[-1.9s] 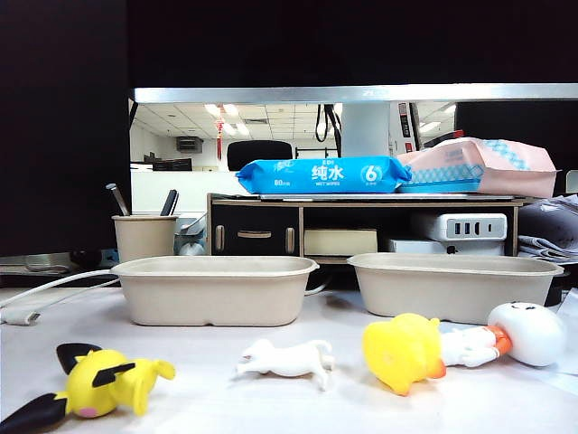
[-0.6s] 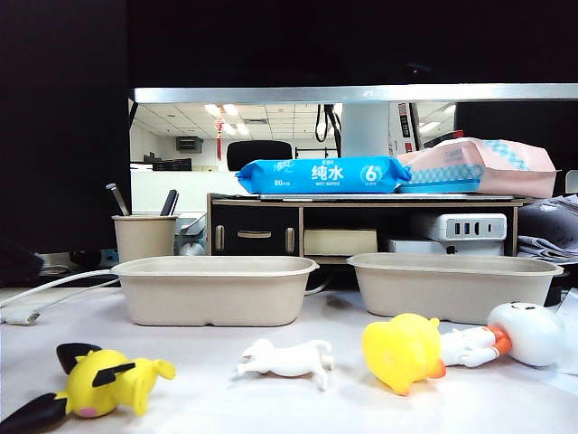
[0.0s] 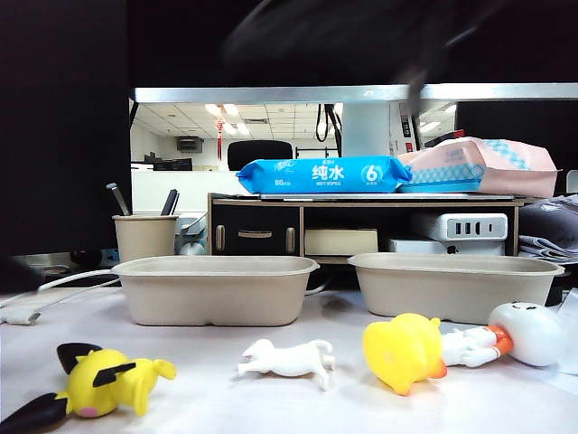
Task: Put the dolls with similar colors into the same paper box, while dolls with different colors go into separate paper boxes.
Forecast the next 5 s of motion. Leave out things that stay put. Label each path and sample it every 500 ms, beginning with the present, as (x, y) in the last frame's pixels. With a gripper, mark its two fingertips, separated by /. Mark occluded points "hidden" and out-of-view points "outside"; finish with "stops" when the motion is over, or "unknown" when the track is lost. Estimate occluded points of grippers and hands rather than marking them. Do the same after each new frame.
yellow and black Pichu doll: (95, 384) (95, 384) (95, 384) (95, 384) (96, 367) (123, 306) (148, 270) (171, 241) (156, 279) (152, 288) (152, 289)
robot's left gripper: (52, 292)/(52, 292) (51, 304)/(51, 304) (51, 304)/(51, 304) (51, 304)/(51, 304) (51, 304)/(51, 304) (53, 287)/(53, 287) (13, 212)/(13, 212) outside (13, 250)/(13, 250) (46, 318)/(46, 318) (45, 340)/(45, 340)
robot's right gripper: (225, 52)/(228, 59) (80, 226)/(146, 255) (40, 327)/(158, 318) (41, 407)/(154, 367) (83, 388)/(113, 377) (127, 334)/(153, 326) (146, 215)/(167, 213) (164, 242)/(198, 236) (189, 209)/(231, 205) (267, 347)/(317, 320) (252, 385)/(306, 349)

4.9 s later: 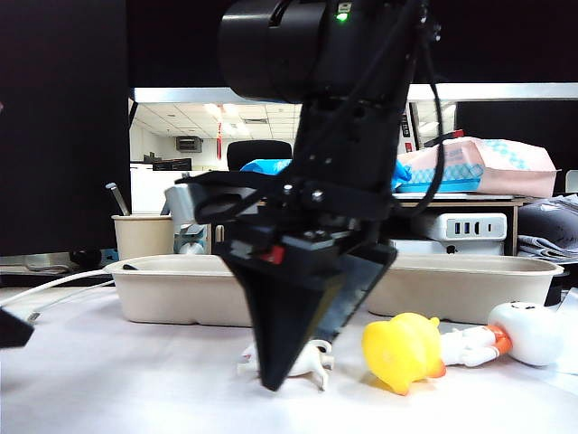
yellow and black Pichu doll: (152, 289) (152, 289) (152, 289) (152, 289) (152, 289) (152, 289) (152, 289) (152, 289) hidden hidden (177, 291)
small white cat doll: (287, 361) (279, 360) (289, 346) (303, 327) (298, 324) (296, 323) (296, 323) (295, 322) (309, 258) (330, 204) (364, 204)
beige paper box: (207, 289) (207, 289) (207, 289) (207, 289) (206, 289) (206, 288) (206, 288) (206, 288) (216, 270) (232, 272) (239, 288)
robot's left gripper: (45, 341)/(45, 341) (45, 341)/(45, 341) (46, 336)/(46, 336) (69, 314)/(69, 314) (72, 217)/(72, 217) (60, 305)/(60, 305) (50, 308)/(50, 308) (49, 308)/(49, 308) (54, 234)/(54, 234) (44, 157)/(44, 157) (44, 156)/(44, 156)
robot's right gripper: (264, 388)/(316, 351) (251, 386)/(284, 364) (268, 370)/(285, 359) (322, 273)/(335, 269) (326, 250)/(345, 249) (275, 301)/(312, 294) (278, 335)/(298, 329) (281, 333)/(293, 330) (284, 258)/(295, 257) (326, 207)/(337, 207) (355, 214)/(365, 212)

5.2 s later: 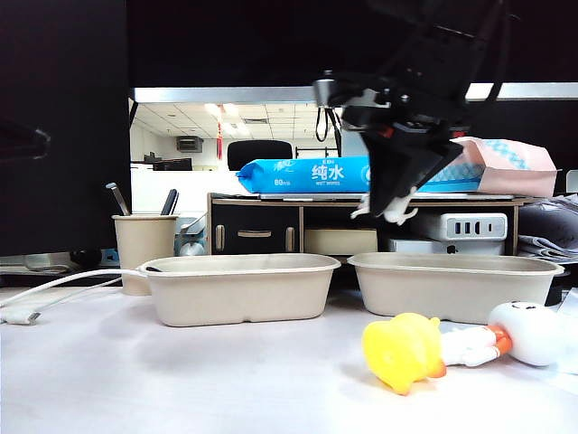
yellow duck doll: (403, 352) (403, 352) (403, 352) (403, 352) (403, 352) (404, 350) (415, 352) (438, 368) (442, 368) (441, 369) (425, 355)
robot's left gripper: (53, 151)/(53, 151) (58, 149)/(58, 149) (38, 160)/(38, 160) (39, 245)/(39, 245) (44, 284)/(44, 284) (44, 284)/(44, 284) (63, 289)/(63, 289) (76, 296)/(76, 296) (76, 296)/(76, 296) (81, 305)/(81, 305) (81, 304)/(81, 304)
robot's right gripper: (378, 212)/(388, 210) (378, 207)/(394, 203) (393, 229)/(415, 227) (371, 257)/(402, 259) (380, 307)/(440, 302) (350, 363)/(414, 345) (366, 392)/(412, 373) (380, 391)/(411, 378) (395, 404)/(440, 383) (417, 394)/(445, 381) (419, 387)/(436, 380)

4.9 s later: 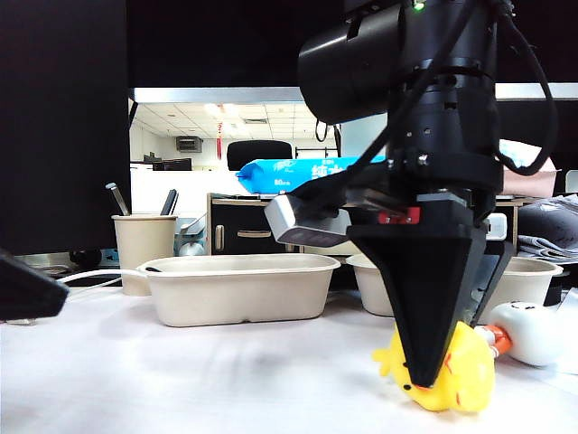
yellow duck doll: (440, 366) (330, 283) (233, 236) (242, 261) (265, 275) stops
white round-headed doll with orange collar: (502, 339) (502, 339) (502, 339) (502, 339) (502, 339) (502, 339) (502, 339) (503, 339) (504, 339) (524, 348) (544, 355)
robot's left gripper: (81, 305)/(81, 305) (73, 229)/(73, 229) (12, 204)/(12, 204) outside (15, 207)/(15, 207) (55, 352)/(55, 352) (57, 368)/(57, 368) (60, 355)/(60, 355) (67, 317)/(67, 317) stops
robot's right gripper: (420, 388)/(437, 380) (306, 296)/(326, 296) (200, 208)/(225, 211) (200, 240)/(240, 237) (221, 197)/(267, 197) (342, 175)/(382, 175) (441, 320)/(466, 295) (460, 318)/(483, 293) (469, 332)/(487, 308) (502, 357)/(512, 334) (523, 375)/(528, 353)

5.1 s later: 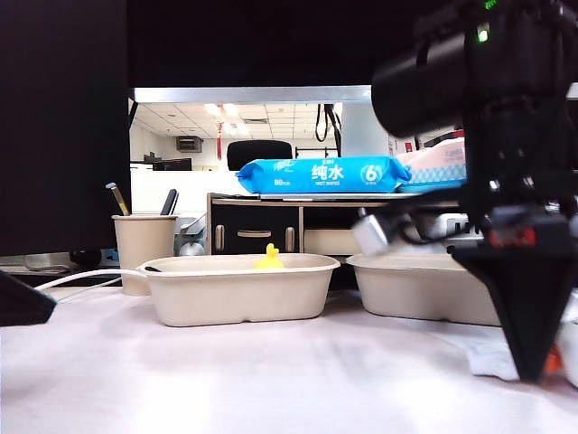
white round-headed doll with orange collar: (546, 356) (550, 357) (503, 335) (453, 244) (458, 206) (468, 203) hidden hidden hidden hidden hidden
robot's left gripper: (67, 317)/(67, 317) (67, 317)/(67, 317) (72, 251)/(72, 251) (70, 209)/(70, 209) (61, 152)/(61, 152) (61, 149)/(61, 149) (34, 158)/(34, 158) outside outside stops
robot's right gripper: (527, 381)/(532, 359) (533, 392)/(536, 374) (477, 362)/(487, 350) (410, 244)/(425, 240) (433, 217)/(449, 209) (444, 218)/(463, 210) (449, 205)/(449, 205) outside/(463, 1) outside outside outside

